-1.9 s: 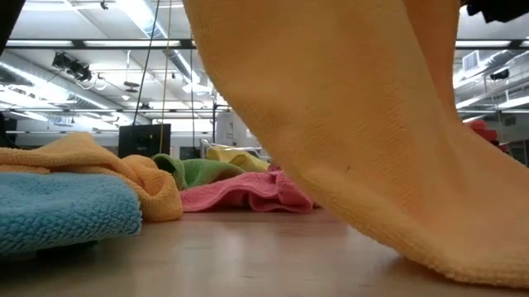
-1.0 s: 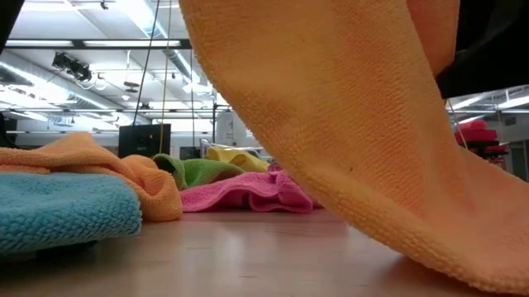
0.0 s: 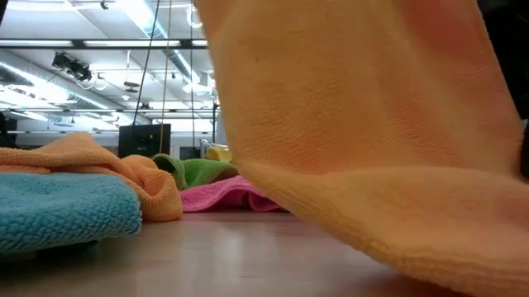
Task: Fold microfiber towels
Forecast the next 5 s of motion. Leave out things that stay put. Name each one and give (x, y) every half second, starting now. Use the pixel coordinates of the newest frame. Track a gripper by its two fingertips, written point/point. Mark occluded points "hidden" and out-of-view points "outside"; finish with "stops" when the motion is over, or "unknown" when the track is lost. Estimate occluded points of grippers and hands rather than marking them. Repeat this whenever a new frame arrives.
orange microfiber towel with tag: (380, 136) (397, 143) (398, 128) (410, 137) (427, 153) (433, 172) (437, 191) (441, 211) stops
robot's left gripper: outside outside outside outside outside (356, 134)/(357, 134) (344, 178)/(346, 178) (337, 172)/(347, 174) (362, 162)/(374, 163) (437, 109)/(444, 109) (515, 4)/outside
robot's right gripper: outside/(505, 182) outside outside outside outside outside outside outside outside outside/(514, 101) outside/(525, 103)

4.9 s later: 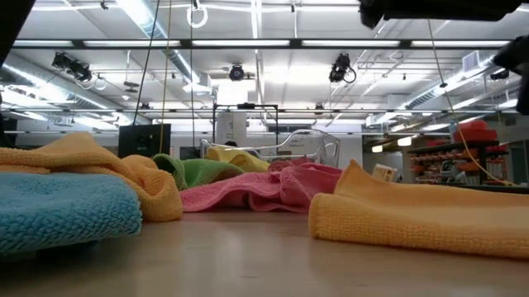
orange microfiber towel with tag: (442, 214) (442, 214) (442, 214) (440, 214) (442, 212) (451, 206) (459, 200) (459, 201) (461, 204) stops
robot's left gripper: (514, 4)/outside outside outside outside outside outside stops
robot's right gripper: outside/(524, 112) outside/(527, 77) outside outside outside outside outside outside outside outside outside

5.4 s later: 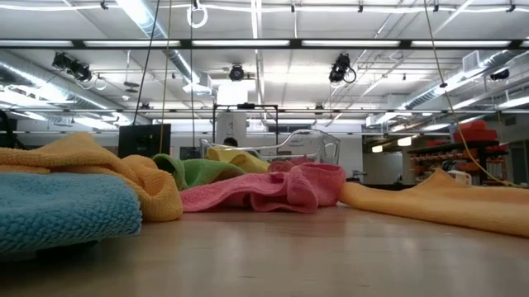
orange microfiber towel with tag: (461, 205) (463, 208) (465, 211) (467, 214) (467, 214) (467, 214) (467, 214) (469, 214) stops

